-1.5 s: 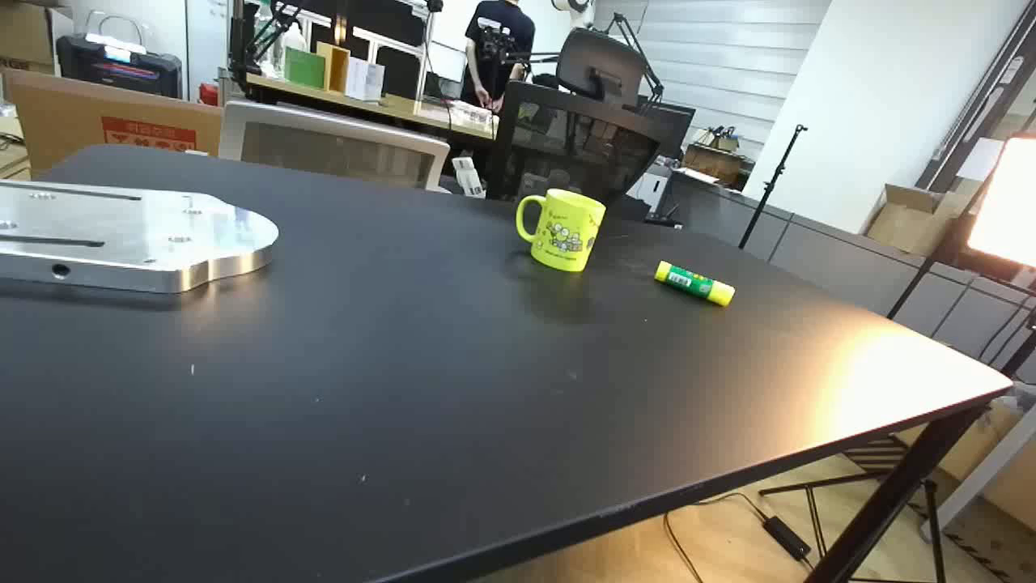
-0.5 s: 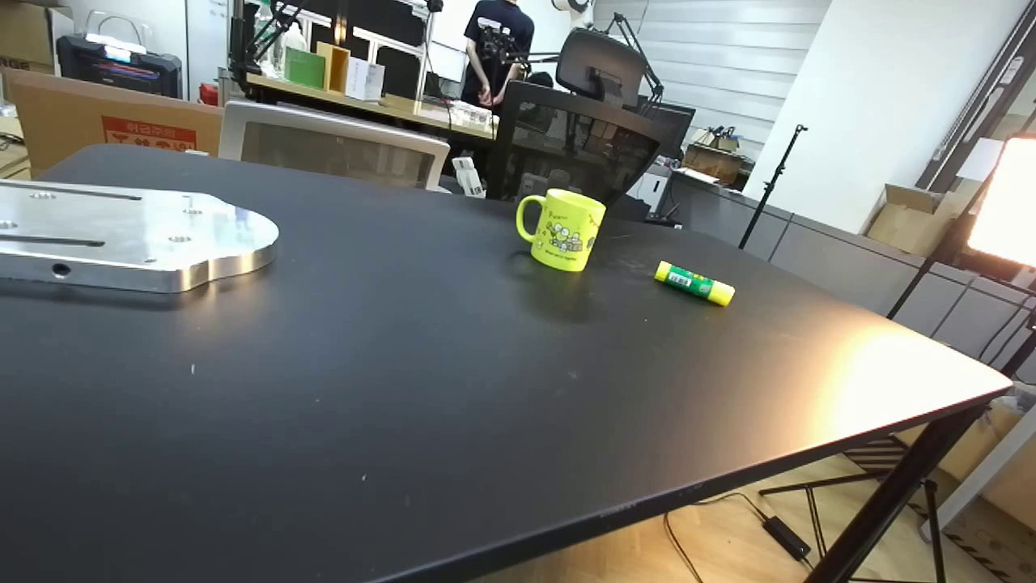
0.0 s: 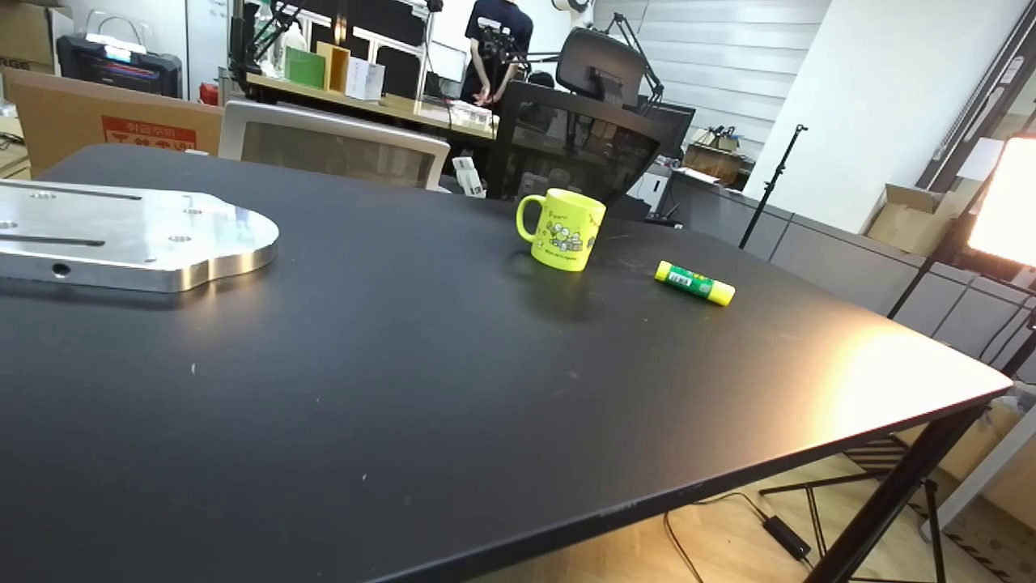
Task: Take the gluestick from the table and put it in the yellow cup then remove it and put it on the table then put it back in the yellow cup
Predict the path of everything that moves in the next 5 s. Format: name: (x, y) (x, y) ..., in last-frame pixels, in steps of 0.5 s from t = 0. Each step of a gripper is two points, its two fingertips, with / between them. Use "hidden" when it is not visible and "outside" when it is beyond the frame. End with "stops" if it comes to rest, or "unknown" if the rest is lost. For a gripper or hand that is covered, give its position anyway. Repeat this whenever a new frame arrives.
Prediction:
black two-finger gripper: outside outside (955, 31)/(999, 24) (849, 73)/(863, 68) (775, 131)/(773, 126) (756, 182)/(754, 175) (746, 212)/(741, 202) (726, 252)/(720, 238) (734, 282)/(726, 267) (737, 295)/(727, 279) (725, 301)/(719, 285)

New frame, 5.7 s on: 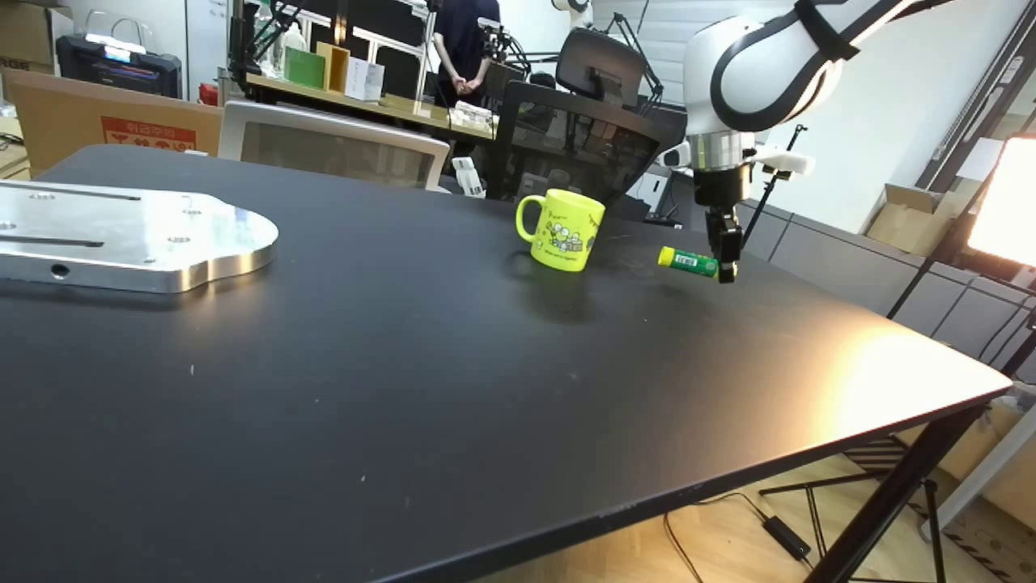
green and yellow glue stick: (698, 264) (689, 211) (674, 175) (657, 170) (644, 175) (644, 175) (632, 165) (617, 153) (604, 162) (593, 183) (588, 202)
black two-finger gripper: (727, 282)/(724, 267) (719, 224)/(718, 209) (705, 186)/(705, 173) (690, 177)/(688, 163) (678, 182)/(677, 167) (678, 183)/(677, 168) (666, 170)/(663, 156) (650, 154)/(645, 140) (637, 157)/(631, 144) (627, 169)/(618, 157) (622, 183)/(608, 167)

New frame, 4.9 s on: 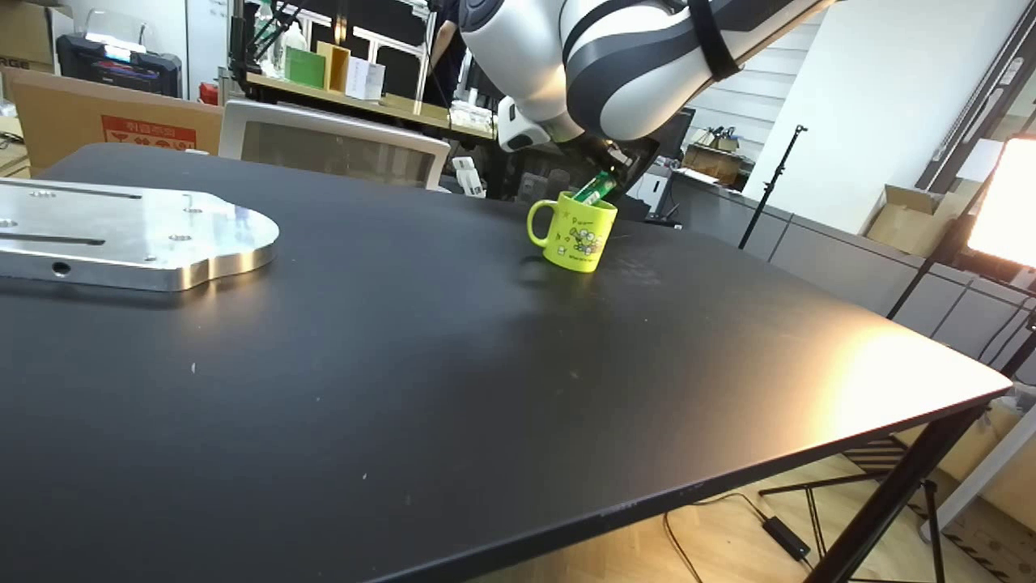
green and yellow glue stick: (589, 198) (587, 215) (585, 219) stops
black two-finger gripper: (622, 181)/(612, 168) (624, 188)/(598, 163) (624, 177)/(588, 149) (626, 166)/(583, 140) (640, 181)/(591, 159) (652, 173)/(604, 158) (656, 159)/(612, 150) (640, 167)/(596, 161) (625, 177)/(584, 172) (614, 191)/(578, 186) (601, 193)/(581, 183)

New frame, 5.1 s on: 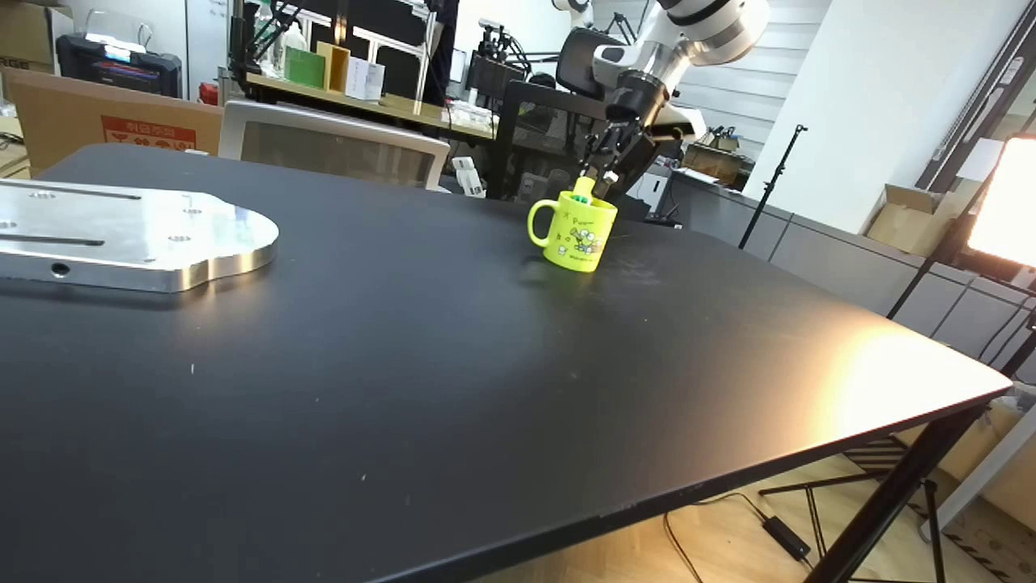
green and yellow glue stick: (576, 217) (567, 190) (555, 167) (529, 164) (502, 162) (483, 166) (497, 190) (509, 212) (513, 225) (514, 229) (520, 231)
black two-finger gripper: (599, 193)/(581, 183) (588, 165)/(570, 154) (574, 140)/(557, 129) (549, 137)/(530, 125) (523, 133)/(504, 121) (505, 134)/(485, 123) (520, 157)/(499, 147) (534, 180)/(513, 170) (544, 194)/(514, 180) (565, 199)/(506, 174) (563, 198)/(502, 172)

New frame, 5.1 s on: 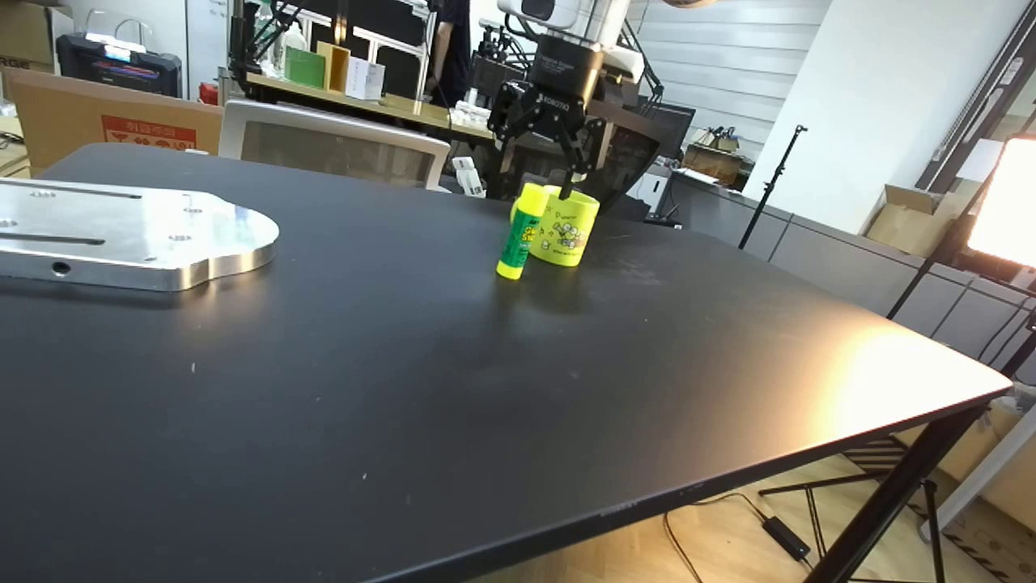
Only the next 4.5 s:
green and yellow glue stick: (521, 232) (520, 232) (518, 232) (520, 231) (524, 222) (550, 153) (587, 124) (596, 148) (595, 181) (587, 212)
black two-finger gripper: (563, 198)/(502, 172) (569, 210)/(506, 187) (563, 223)/(500, 202) (544, 237)/(500, 221) (541, 227)/(515, 212) (564, 156)/(542, 143) (601, 127)/(580, 116) (611, 150)/(589, 139) (611, 185)/(588, 173) (614, 202)/(580, 187)

